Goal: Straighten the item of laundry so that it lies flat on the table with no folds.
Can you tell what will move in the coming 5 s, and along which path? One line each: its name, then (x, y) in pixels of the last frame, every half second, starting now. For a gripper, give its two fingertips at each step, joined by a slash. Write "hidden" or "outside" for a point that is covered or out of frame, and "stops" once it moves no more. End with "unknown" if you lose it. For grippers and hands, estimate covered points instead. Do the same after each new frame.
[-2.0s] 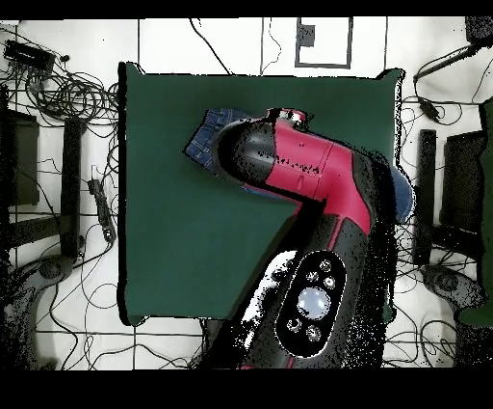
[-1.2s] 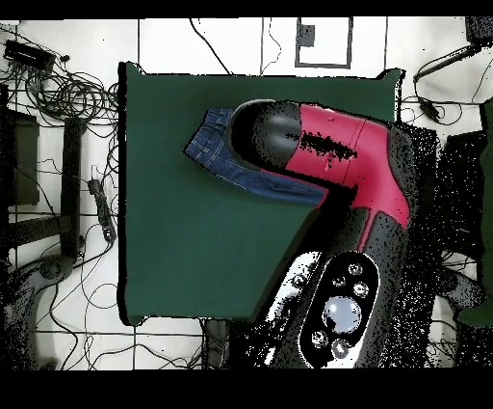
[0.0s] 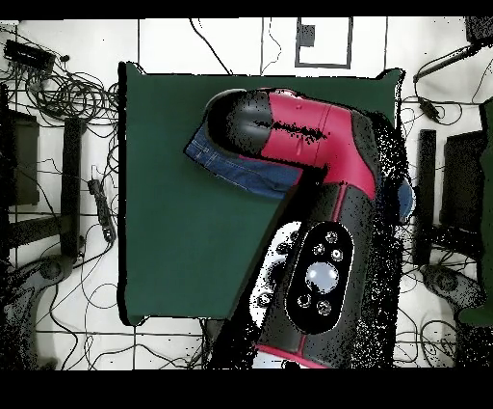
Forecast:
gripper: (289, 104)/(286, 124) (272, 80)/(270, 100) (251, 71)/(250, 90) (219, 82)/(219, 100) (205, 101)/(204, 117) (203, 117)/(203, 133) (202, 130)/(202, 145) (203, 128)/(202, 143) (203, 133)/(203, 133) stops

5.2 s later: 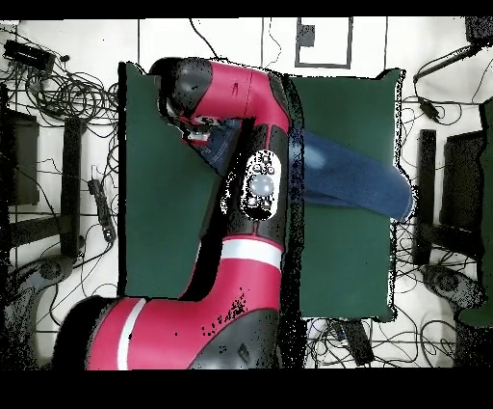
gripper: (204, 135)/(204, 135) (196, 142)/(196, 142) (180, 161)/(180, 161) (157, 178)/(157, 178) (174, 164)/(174, 164) (219, 132)/(219, 132) (234, 119)/(234, 120) (234, 102)/(236, 118) (238, 81)/(241, 98) (249, 77)/(249, 95) (236, 102)/(235, 118)

